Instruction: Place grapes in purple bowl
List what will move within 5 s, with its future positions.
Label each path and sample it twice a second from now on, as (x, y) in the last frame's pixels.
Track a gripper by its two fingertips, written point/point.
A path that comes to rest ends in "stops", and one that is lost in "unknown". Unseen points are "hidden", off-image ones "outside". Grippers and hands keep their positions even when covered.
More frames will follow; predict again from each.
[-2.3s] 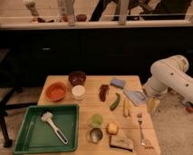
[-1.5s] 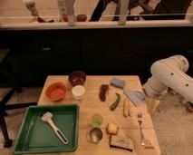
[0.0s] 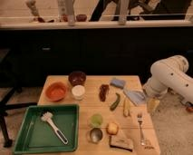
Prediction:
robot's right gripper: (148, 111)/(142, 89) (139, 112)/(141, 91) (127, 112)/(137, 94) (126, 111)/(137, 94) (113, 108)/(129, 95) (102, 105)/(118, 95) (98, 102)/(113, 93) (98, 102)/(113, 93) (97, 101)/(114, 95) (94, 100)/(111, 93) (95, 98)/(108, 92)

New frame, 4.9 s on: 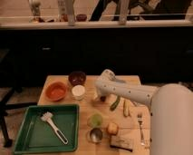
bunch of dark red grapes: (104, 92) (103, 93) (102, 91) (101, 89) (101, 86) (101, 83) (100, 81) (96, 79) (94, 77) (91, 75) (88, 74)
robot's right gripper: (94, 98)/(109, 92) (99, 96)/(105, 94) (102, 95)/(103, 95) (102, 90)/(103, 90) (100, 86)/(101, 86) (100, 83)/(101, 82) (100, 82)/(100, 81) (96, 80)/(97, 80) (94, 78)/(95, 78) (91, 77)/(91, 77) (88, 75)/(89, 74)

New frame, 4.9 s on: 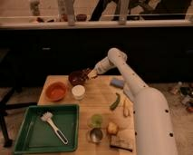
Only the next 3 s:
bunch of dark red grapes: (89, 74) (86, 74) (84, 75) (82, 76) (79, 77) (79, 77) (78, 78)
robot's right gripper: (89, 75)/(89, 75) (86, 75)/(87, 74) (84, 77)/(84, 76) (82, 77)/(82, 77) (80, 78)/(80, 77) (79, 80)/(81, 76) (78, 81)/(82, 75)

